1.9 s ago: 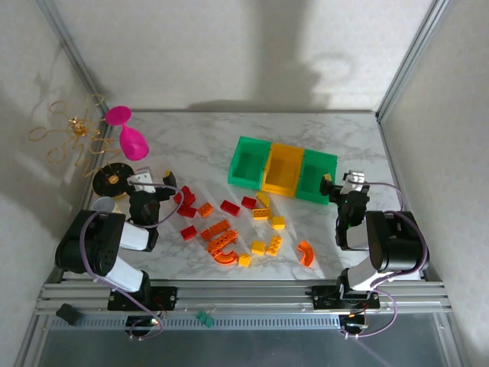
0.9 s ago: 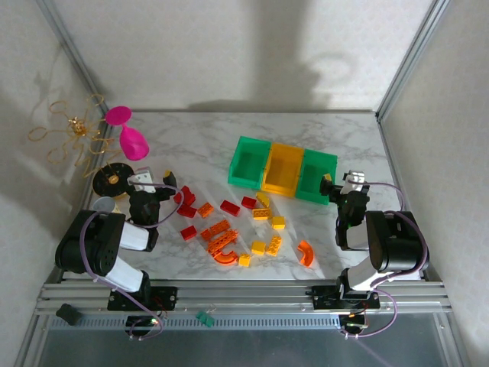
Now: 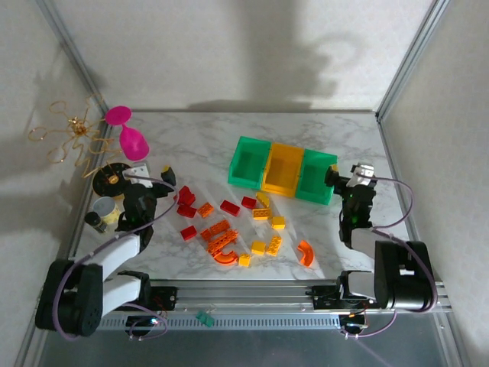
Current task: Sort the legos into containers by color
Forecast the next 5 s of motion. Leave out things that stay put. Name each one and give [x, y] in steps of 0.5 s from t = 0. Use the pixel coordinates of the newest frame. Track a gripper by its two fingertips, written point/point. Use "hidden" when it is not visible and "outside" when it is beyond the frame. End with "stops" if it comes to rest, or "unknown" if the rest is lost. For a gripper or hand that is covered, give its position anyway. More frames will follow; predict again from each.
small yellow rectangular brick: [263, 200] [263, 200] [263, 200] [263, 200] hidden hidden hidden hidden hidden [258, 160] [258, 160]
robot's left gripper: [138, 173]/[165, 167] [131, 179]/[153, 168] [159, 187]/[179, 176] [196, 205]/[217, 199] [200, 203]/[222, 196] [198, 202]/[220, 195] [199, 199]/[221, 190] [198, 189]/[220, 179] [194, 185]/[215, 174] [199, 189]/[220, 179] [200, 204]/[221, 194]
robot's right gripper: [336, 166]/[362, 172] [334, 159]/[357, 171] [294, 179]/[317, 185] [271, 206]/[291, 205] [262, 203]/[277, 201] [260, 200]/[269, 198] [259, 202]/[264, 200] [246, 169]/[251, 167] [247, 156]/[258, 153] [251, 174]/[268, 168] [254, 209]/[277, 202]

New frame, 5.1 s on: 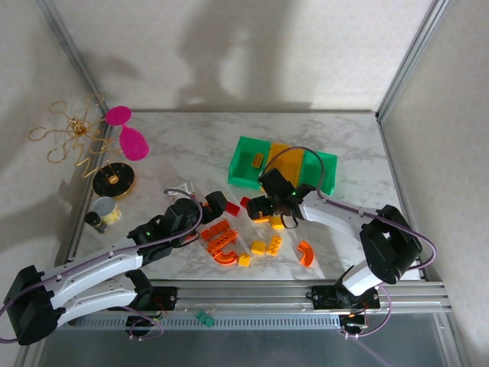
long yellow brick: [261, 216] [261, 216] [261, 216] hidden hidden [249, 173] stops
robot's left gripper: [200, 205]/[221, 195] [197, 207]/[218, 197] [195, 207]/[217, 197] [194, 206]/[217, 196] [185, 197]/[208, 186] [187, 194]/[210, 183] [196, 198]/[218, 188] [206, 211]/[228, 203] [207, 213]/[230, 205] [205, 211]/[228, 204] [194, 197]/[217, 188]
robot's right gripper: [253, 209]/[277, 203] [252, 214]/[274, 208] [253, 214]/[268, 209] [248, 200]/[263, 195] [241, 160]/[256, 156] [241, 154]/[261, 148] [260, 179]/[284, 175] [268, 220]/[291, 220] [269, 222]/[284, 222] [268, 215]/[278, 214] [249, 164]/[260, 163]

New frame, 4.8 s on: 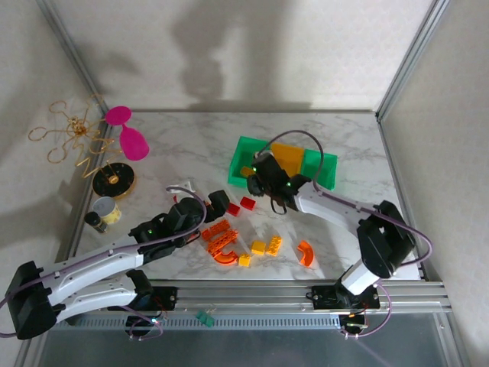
robot's left gripper: [199, 201]/[222, 193] [192, 195]/[216, 186] [195, 196]/[219, 187] [204, 208]/[227, 201] [207, 219]/[229, 211] [206, 218]/[228, 210] [205, 219]/[227, 211] [206, 218]/[228, 210] [206, 216]/[228, 209] [196, 202]/[219, 193] [186, 195]/[210, 184]
robot's right gripper: [253, 182]/[264, 180] [244, 149]/[258, 147] [251, 157]/[268, 154] [264, 188]/[284, 187] [266, 217]/[288, 218] [265, 231]/[284, 231] [269, 239]/[283, 240] [272, 241]/[283, 242] [271, 235]/[280, 235] [257, 186]/[266, 185] [241, 152]/[250, 150]

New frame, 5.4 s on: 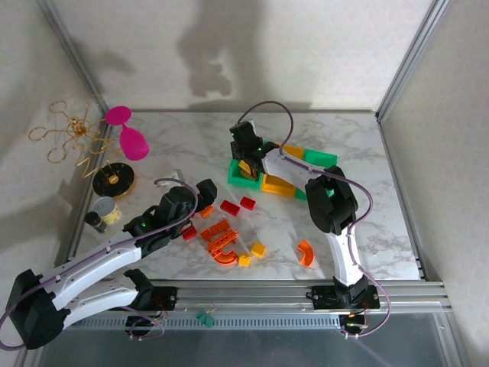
yellow square brick: [258, 249] hidden hidden hidden hidden hidden hidden hidden hidden [244, 163] [244, 163]
robot's left gripper: [186, 193]/[209, 182] [194, 200]/[216, 190] [202, 212]/[224, 204] [202, 217]/[225, 208] [201, 216]/[223, 207] [198, 214]/[219, 205] [189, 207]/[211, 196] [184, 199]/[207, 188] [185, 204]/[207, 193] [191, 219]/[214, 210] [193, 223]/[216, 215]
robot's right gripper: [239, 147]/[253, 145] [241, 178]/[261, 173] [255, 236]/[275, 227] [256, 255]/[273, 247] [257, 252]/[267, 246] [253, 242]/[260, 239] [245, 186]/[253, 184] [240, 160]/[253, 157] [238, 190]/[258, 185] [241, 243]/[263, 239] [240, 256]/[261, 253]

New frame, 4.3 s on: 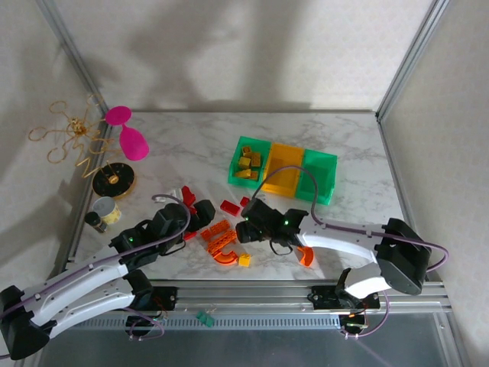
yellow square brick: [244, 260] hidden hidden hidden hidden hidden hidden [254, 156] stops
robot's left gripper: [187, 214]/[209, 204] [193, 223]/[216, 214] [192, 223]/[216, 215] [191, 222]/[215, 214] [190, 209]/[214, 198] [193, 198]/[218, 187] [202, 202]/[227, 193] [217, 218]/[242, 213] [225, 225]/[249, 220] [219, 225]/[242, 219] [217, 225]/[240, 218]
robot's right gripper: [242, 231]/[264, 226] [237, 253]/[259, 250] [247, 256]/[262, 255] [250, 248]/[258, 246] [248, 176]/[256, 176] [241, 151]/[256, 150] [256, 170]/[275, 169] [281, 206]/[303, 208] [293, 235]/[319, 242] [288, 249]/[313, 257] [293, 253]/[306, 256]

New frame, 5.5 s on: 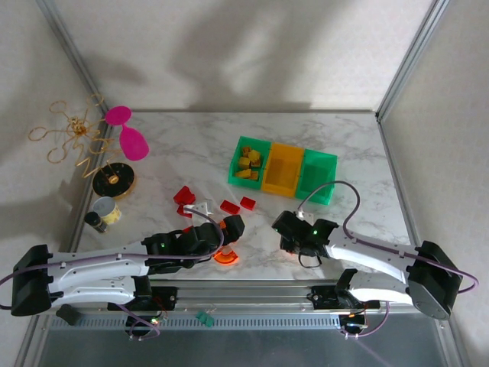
orange curved brick: [226, 258] [226, 258] [226, 258] [226, 258] [226, 258] [226, 258] [226, 258] [225, 258] [223, 256] [234, 240] [246, 216]
robot's left gripper: [215, 224]/[239, 217] [202, 207]/[226, 197] [200, 204]/[224, 194] [199, 203]/[222, 193] [183, 215]/[206, 204] [177, 223]/[201, 211] [171, 224]/[196, 213] [169, 223]/[193, 211] [168, 222]/[192, 210] [168, 221]/[191, 209] [181, 220]/[206, 209]
robot's right gripper: [287, 242]/[297, 244] [276, 184]/[287, 186] [280, 157]/[295, 159] [267, 166]/[285, 165] [246, 214]/[265, 204] [230, 259]/[240, 243] [221, 270]/[227, 250] [220, 268]/[224, 252] [220, 261]/[224, 252] [226, 253]/[230, 245] [261, 195]/[269, 191]

